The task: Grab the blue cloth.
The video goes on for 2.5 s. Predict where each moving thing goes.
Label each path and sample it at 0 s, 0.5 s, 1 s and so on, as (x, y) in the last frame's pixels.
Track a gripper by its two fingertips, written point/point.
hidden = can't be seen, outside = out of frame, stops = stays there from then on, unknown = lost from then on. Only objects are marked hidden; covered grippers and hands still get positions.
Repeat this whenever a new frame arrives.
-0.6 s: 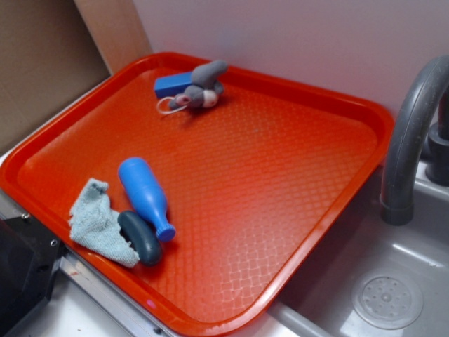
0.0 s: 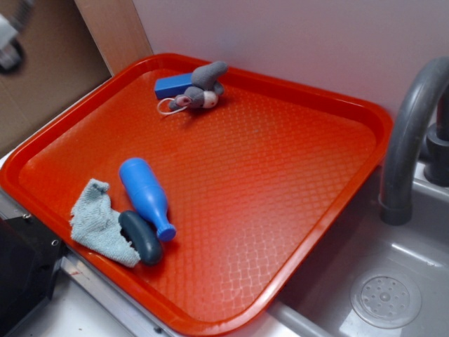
light blue cloth: (100, 225) (100, 225) (102, 229) (98, 218) (86, 183) (81, 88)
robot's right gripper: outside/(7, 55) (70, 141)/(95, 170) (105, 192)/(110, 229) (113, 201)/(118, 229) (88, 160)/(95, 172) (79, 48)/(89, 51)

